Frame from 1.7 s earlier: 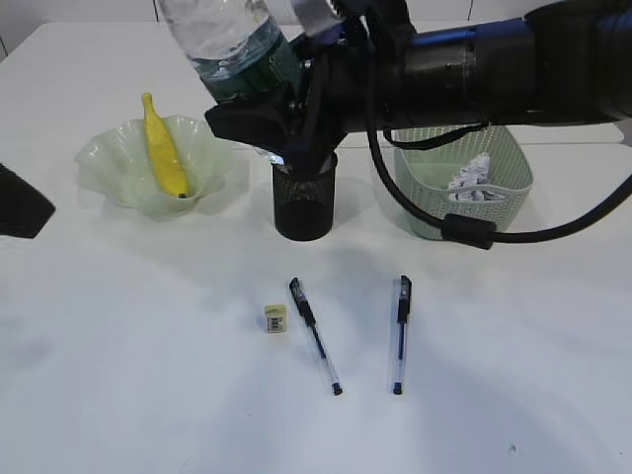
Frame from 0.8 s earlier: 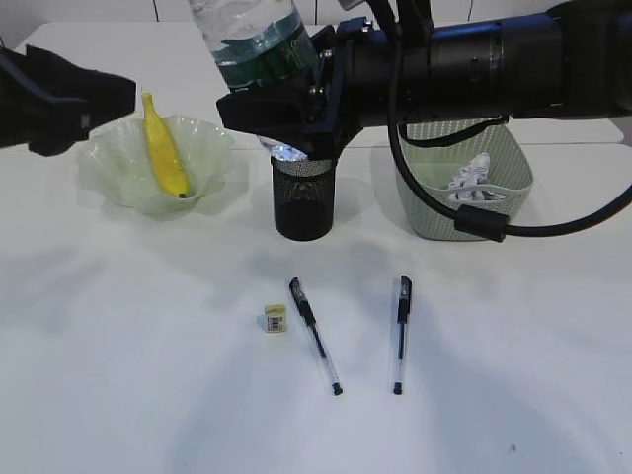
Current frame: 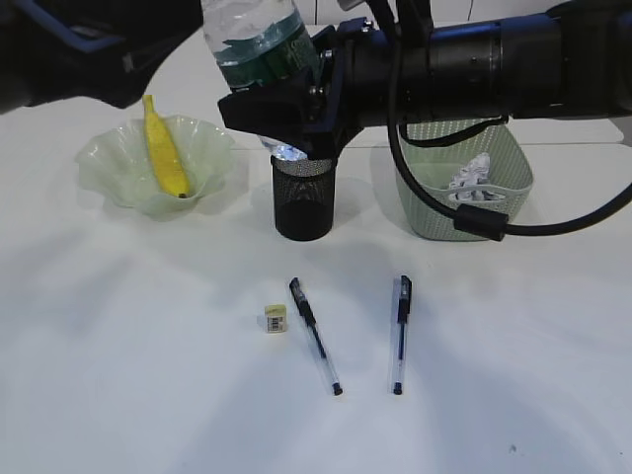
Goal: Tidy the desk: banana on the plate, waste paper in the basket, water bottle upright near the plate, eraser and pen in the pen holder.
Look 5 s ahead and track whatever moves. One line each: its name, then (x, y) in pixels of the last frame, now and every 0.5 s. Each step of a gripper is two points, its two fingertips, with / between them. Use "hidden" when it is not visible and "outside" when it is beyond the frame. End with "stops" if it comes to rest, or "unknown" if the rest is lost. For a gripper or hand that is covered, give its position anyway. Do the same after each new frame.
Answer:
clear water bottle with green label: (255, 41) (255, 41) (258, 41) (259, 40) (257, 43) (237, 43) (215, 42) (193, 42) (163, 70) (132, 103) (132, 149)
robot's left gripper: outside outside outside outside outside outside outside outside (145, 3)/outside (142, 51)/(179, 49) (132, 100)/(167, 100)
robot's right gripper: (227, 108)/(248, 80) (228, 108)/(249, 80) (224, 108)/(244, 80) (220, 108)/(240, 79) (212, 113)/(229, 82) (210, 116)/(227, 85) (209, 117)/(230, 80) (225, 132)/(254, 93) (288, 185)/(321, 154) (422, 218)/(470, 197) (530, 188)/(588, 161)

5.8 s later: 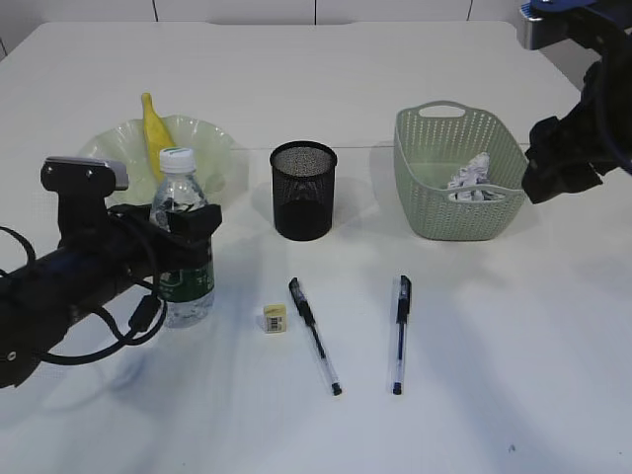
clear water bottle with green label: (183, 240) (190, 225) (190, 221) (188, 221) (183, 229) (175, 234) stops
robot's left gripper: (189, 212)/(219, 215) (192, 201)/(222, 202) (189, 200)/(223, 203) (189, 199)/(226, 204) (189, 207)/(227, 212) (173, 212)/(217, 218) (165, 172)/(211, 179) (128, 83)/(180, 89) (49, 98)/(103, 84) outside/(36, 191) outside
robot's right gripper: (538, 192)/(592, 167) (546, 199)/(601, 172) (549, 199)/(603, 172) (551, 198)/(605, 171) (551, 198)/(606, 170) (551, 198)/(606, 170) (550, 197)/(605, 170) (541, 195)/(596, 170) (528, 205)/(584, 184) (522, 170)/(579, 152) (382, 228)/(423, 198)

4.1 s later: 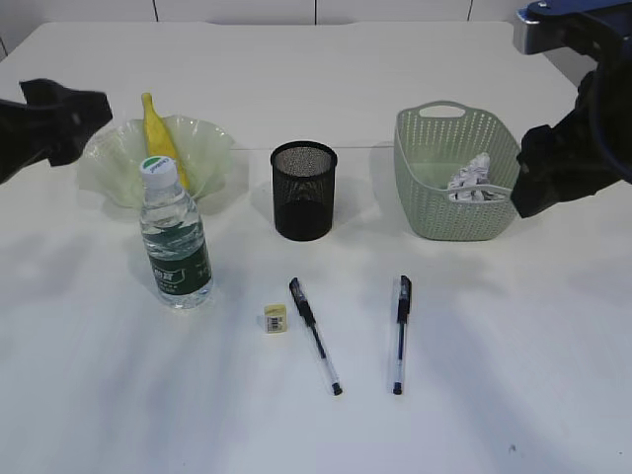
small yellow eraser: (275, 318) (275, 318) (275, 318) (275, 318) (275, 318) (275, 318) (275, 318) (275, 318) (271, 300) (264, 267) (257, 235)
robot's left gripper: (45, 121)/(101, 107) outside/(20, 201) outside outside outside outside stops
robot's right gripper: (527, 206)/(583, 185) (520, 161)/(575, 143) (362, 240)/(402, 210) (288, 254)/(331, 234) (267, 296)/(311, 275) (252, 313)/(298, 302) (250, 307)/(297, 300) (249, 315)/(295, 309) (257, 322)/(291, 317) (266, 321)/(284, 318) (253, 247)/(271, 243)

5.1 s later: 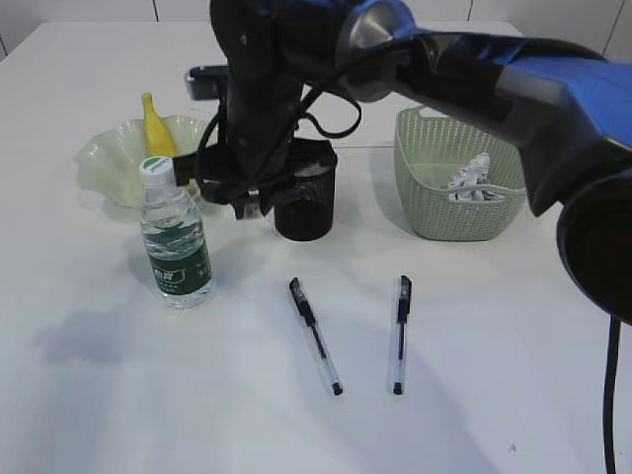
small yellow eraser: (253, 206) (292, 167) (320, 135) (313, 125) (308, 117) (305, 136) (300, 177) (295, 218) stops
robot's right gripper: (246, 213)/(264, 209) (284, 150)/(302, 148) (315, 140)/(332, 138) (308, 126)/(324, 124) (302, 118)/(319, 116) (298, 118)/(323, 115) (309, 145)/(334, 140) (295, 130)/(321, 126) (368, 230)/(395, 221) (432, 334)/(462, 323) (394, 292)/(420, 293)

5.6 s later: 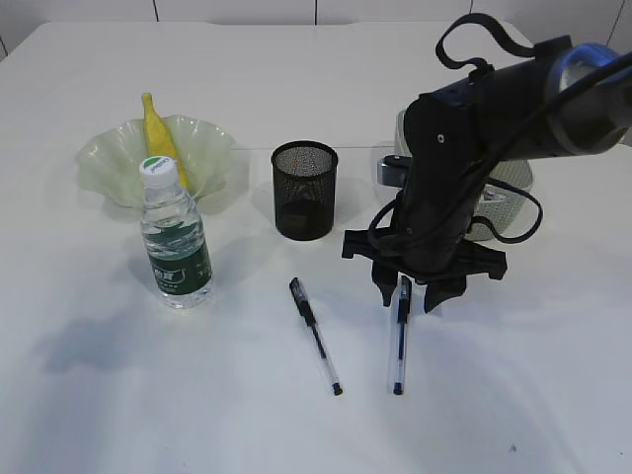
clear pen with black cap: (402, 335) (402, 335) (402, 335) (402, 335) (404, 335) (416, 335) (433, 328) (421, 278) (385, 193) (348, 108) (315, 86)
robot's right gripper: (392, 300)/(427, 304) (388, 308)/(421, 310) (395, 309)/(428, 310) (389, 312)/(422, 313) (393, 317)/(416, 318) (401, 316)/(407, 317) (435, 317)/(441, 316) (422, 279)/(428, 278) (396, 192)/(400, 192) (345, 99)/(350, 98) (312, 77)/(316, 76)

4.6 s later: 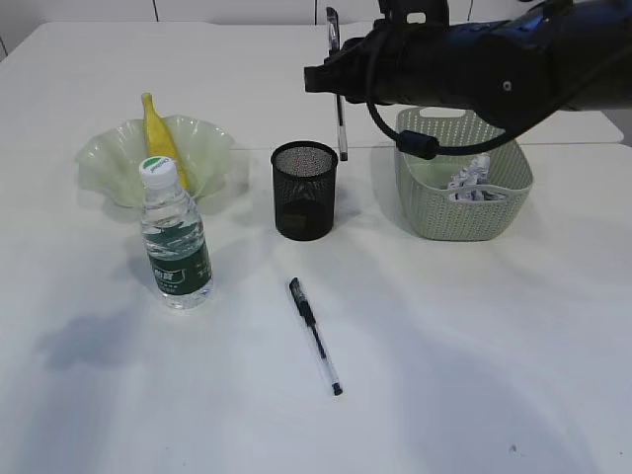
clear pen with black cap: (338, 84) (309, 88) (297, 99) (292, 112) (293, 153) (312, 177) (312, 177) (312, 177) (312, 177) hidden hidden
robot's right gripper: (334, 73)/(338, 72) (306, 70)/(310, 70) (297, 89)/(300, 88) (292, 101)/(296, 100) (292, 118)/(301, 116) (290, 119)/(303, 116) (317, 92)/(333, 88) (363, 160)/(380, 153) (327, 250)/(352, 247) (300, 278)/(324, 272) (303, 314)/(326, 308)

